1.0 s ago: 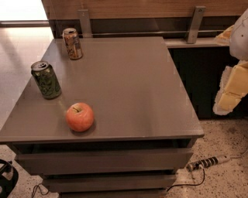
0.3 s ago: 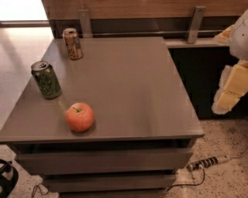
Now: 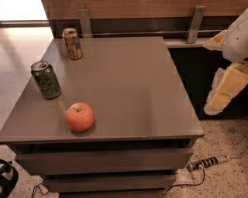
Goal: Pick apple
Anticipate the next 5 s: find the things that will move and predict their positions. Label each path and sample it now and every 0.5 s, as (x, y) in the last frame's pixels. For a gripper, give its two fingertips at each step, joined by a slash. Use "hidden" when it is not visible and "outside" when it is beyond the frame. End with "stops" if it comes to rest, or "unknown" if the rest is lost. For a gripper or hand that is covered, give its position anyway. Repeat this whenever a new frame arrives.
robot gripper: (207, 112)/(203, 45) (179, 117)/(176, 56) (152, 121)/(152, 64) (128, 124)/(131, 69) (115, 126)/(119, 72) (108, 127)/(112, 75) (100, 131)/(102, 80) (92, 137)/(93, 84) (86, 142)/(85, 88) (77, 139)/(77, 97) (71, 134)/(72, 103)

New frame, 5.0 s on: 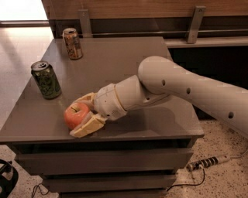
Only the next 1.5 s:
red apple: (78, 116) (77, 117) (76, 112) (76, 105)
robot gripper: (71, 134)/(72, 103) (70, 134)/(72, 104) (70, 129)/(71, 99) (69, 123)/(70, 90)

